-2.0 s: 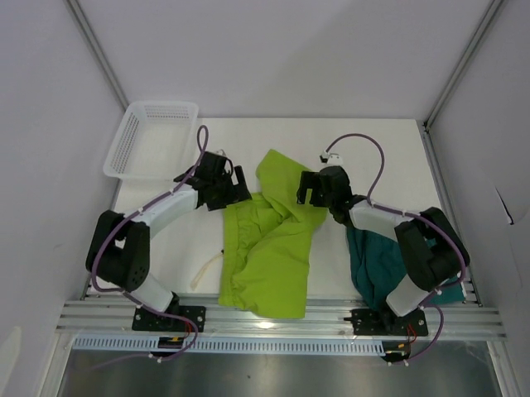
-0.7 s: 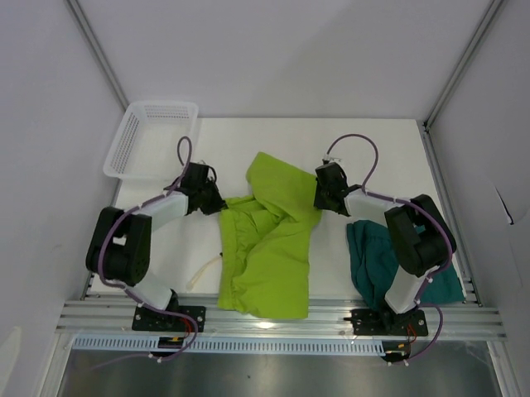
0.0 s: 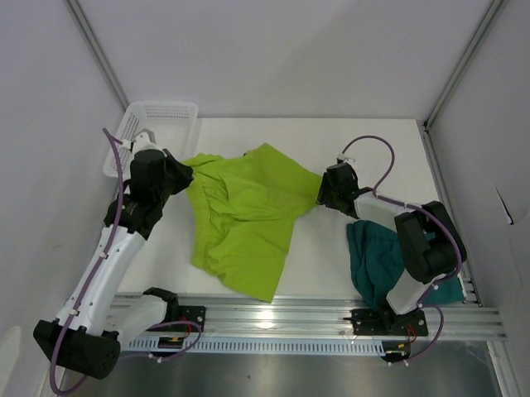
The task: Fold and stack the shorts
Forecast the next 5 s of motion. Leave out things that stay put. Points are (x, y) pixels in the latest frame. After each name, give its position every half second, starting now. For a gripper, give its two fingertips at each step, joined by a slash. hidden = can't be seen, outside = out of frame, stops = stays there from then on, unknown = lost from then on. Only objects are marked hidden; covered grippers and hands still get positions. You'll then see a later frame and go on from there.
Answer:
lime green shorts: (247, 213) (248, 197) (257, 193) (261, 192) (262, 192) (262, 191) (260, 191) (255, 192) (251, 194) stops
robot's left gripper: (189, 169)/(189, 169) (203, 143)/(203, 143) (195, 169)/(221, 156) (186, 228)/(209, 212) (187, 243)/(198, 225) (190, 232)/(194, 224) (191, 225)/(191, 225) (165, 200)/(165, 200) (168, 209)/(168, 209) (169, 210)/(169, 210) (167, 206)/(167, 206)
robot's right gripper: (320, 199)/(335, 202) (303, 198)/(318, 198) (288, 201)/(302, 198) (280, 208)/(294, 201) (280, 207)/(294, 200) (280, 207)/(294, 200) (270, 216)/(284, 208) (226, 247)/(239, 231) (206, 251)/(219, 236) (187, 256)/(200, 242) (198, 252)/(211, 242)

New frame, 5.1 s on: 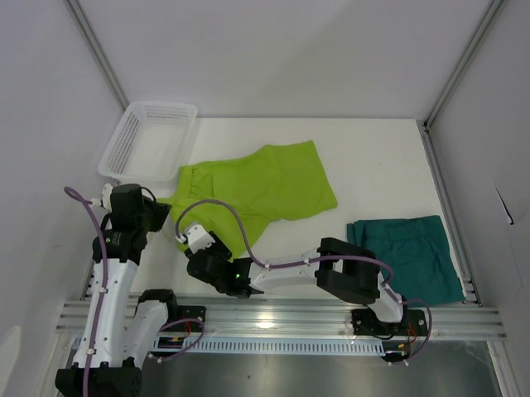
lime green shorts: (248, 194) (249, 192) (249, 189) (246, 188) (240, 189) (235, 190) (234, 188) (233, 187) (231, 186) (224, 188) (230, 204)
robot's left gripper: (168, 206)/(168, 206) (173, 211)/(173, 211) (175, 192)/(175, 192) (168, 179)/(168, 179) (163, 175)/(163, 175) (164, 171)/(164, 171) (165, 169)/(165, 169) (165, 168)/(165, 168) (165, 168)/(165, 168) (150, 157)/(150, 157) (150, 161)/(150, 161)
robot's right gripper: (203, 250)/(214, 241) (232, 230)/(232, 230) (251, 206)/(254, 204) (280, 206)/(283, 204) (284, 223)/(296, 216) (286, 239)/(298, 231) (285, 247)/(295, 240) (287, 250)/(293, 246) (287, 246)/(287, 246) (288, 242)/(288, 242) (319, 243)/(319, 243)

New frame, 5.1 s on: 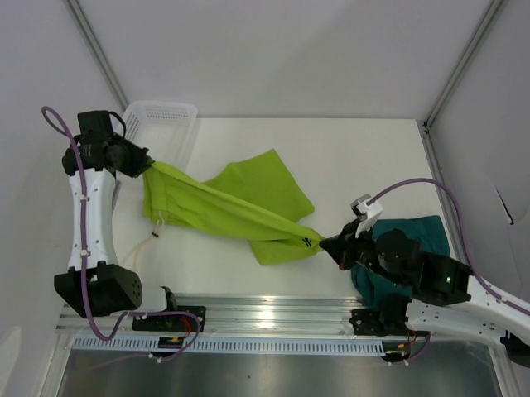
lime green shorts: (231, 206) (246, 203) (261, 183) (274, 195) (258, 240) (245, 257) (256, 226) (269, 195) (270, 196) (273, 196) (276, 196)
robot's left gripper: (151, 162)/(151, 162) (157, 155)/(157, 154) (164, 153)/(164, 153) (126, 139)/(126, 139) (143, 121)/(143, 121) (182, 178)/(182, 178) (201, 149)/(201, 149) (224, 124)/(239, 107) (203, 145)/(222, 128) (197, 196)/(217, 182) (201, 188)/(220, 175)
robot's right gripper: (320, 242)/(320, 242) (332, 207)/(332, 207) (344, 168)/(344, 168) (438, 156)/(438, 156) (364, 116)/(364, 116) (346, 201)/(346, 201) (353, 176)/(353, 176) (363, 141)/(378, 153) (310, 170)/(328, 173) (288, 232)/(293, 231) (304, 251)/(306, 250)

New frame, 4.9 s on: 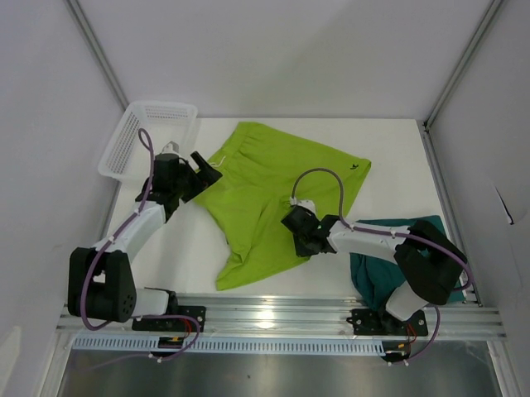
lime green shorts: (276, 196) (280, 198) (280, 198) (283, 200) (287, 201) (287, 201) (287, 201) (288, 201) (289, 202) stops
robot's left gripper: (201, 188)/(220, 175) (201, 194)/(220, 181) (197, 196)/(216, 182) (197, 196)/(215, 181) (196, 196)/(214, 181) (191, 199)/(208, 184) (191, 198)/(208, 183) (191, 198)/(208, 183) (193, 211)/(209, 195) (197, 222)/(208, 210) (199, 218)/(207, 209)
robot's right gripper: (302, 251)/(304, 250) (322, 241)/(325, 241) (293, 251)/(298, 250) (311, 253)/(315, 252) (314, 253)/(326, 252) (288, 279)/(299, 272) (281, 298)/(292, 288) (296, 294)/(296, 294) (305, 295)/(305, 295) (315, 296)/(315, 296) (316, 302)/(316, 302)

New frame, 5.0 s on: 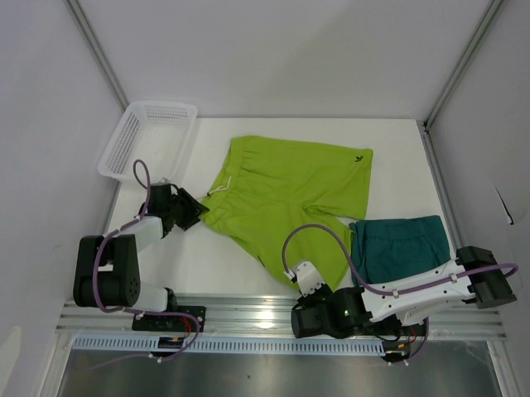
lime green shorts: (292, 203) (291, 206) (285, 211) (280, 215) (280, 215) (282, 214) (270, 220) (256, 213) (255, 204) (263, 196) (260, 188)
robot's left gripper: (199, 218)/(207, 209) (203, 203)/(203, 203) (185, 207)/(185, 207) (175, 211)/(184, 203) (180, 228)/(194, 214) (196, 229)/(196, 229) (175, 226)/(175, 226) (160, 215)/(160, 215) (163, 199)/(163, 199) (169, 187)/(169, 187) (168, 166)/(168, 166)
robot's right gripper: (316, 302)/(316, 302) (315, 306)/(315, 306) (306, 318)/(306, 318) (310, 316)/(310, 316) (312, 308)/(312, 308) (313, 313)/(313, 313) (305, 328)/(305, 328) (304, 295)/(304, 295) (326, 222)/(326, 222) (330, 179)/(330, 179) (330, 154)/(330, 154)

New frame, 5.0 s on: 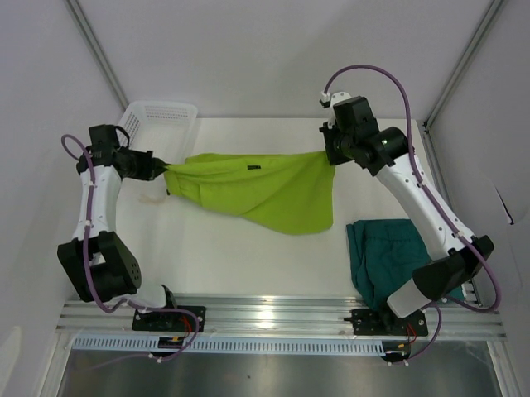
lime green shorts: (260, 189) (260, 182) (271, 166) (277, 150) (279, 156) (278, 169) (277, 179) (273, 176) (272, 169) (283, 158) (286, 160)
robot's left gripper: (168, 166)/(168, 166) (176, 156)/(176, 156) (194, 138)/(194, 138) (201, 122)/(201, 122) (212, 120)/(212, 120) (202, 154)/(202, 154) (187, 188)/(187, 188) (184, 168)/(184, 168) (199, 133)/(199, 133) (203, 127)/(203, 127) (198, 155)/(198, 155)
robot's right gripper: (330, 154)/(330, 154) (329, 144)/(329, 144) (339, 127)/(339, 127) (339, 116)/(339, 116) (344, 123)/(344, 123) (344, 137)/(344, 137) (353, 170)/(353, 170) (345, 138)/(345, 138) (342, 130)/(342, 130) (349, 126)/(349, 126) (348, 154)/(348, 154)

